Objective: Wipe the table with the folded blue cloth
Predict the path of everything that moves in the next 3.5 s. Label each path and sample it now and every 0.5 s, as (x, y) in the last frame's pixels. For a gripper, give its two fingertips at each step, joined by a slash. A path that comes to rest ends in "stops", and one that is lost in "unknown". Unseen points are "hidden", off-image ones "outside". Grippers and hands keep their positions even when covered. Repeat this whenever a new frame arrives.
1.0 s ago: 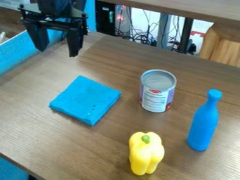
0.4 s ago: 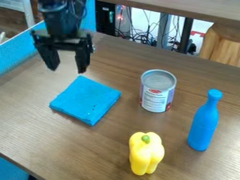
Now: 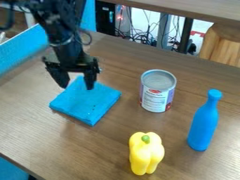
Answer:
folded blue cloth: (86, 100) (87, 98) (90, 90) (102, 68) (100, 60) (88, 65) (71, 74) (61, 80)
black robot gripper: (64, 88)/(90, 89) (80, 96)/(105, 97) (87, 90)/(111, 92) (99, 68)/(121, 68) (96, 61)/(117, 60) (84, 66)/(106, 65) (67, 74)/(90, 74) (57, 80)/(80, 80)

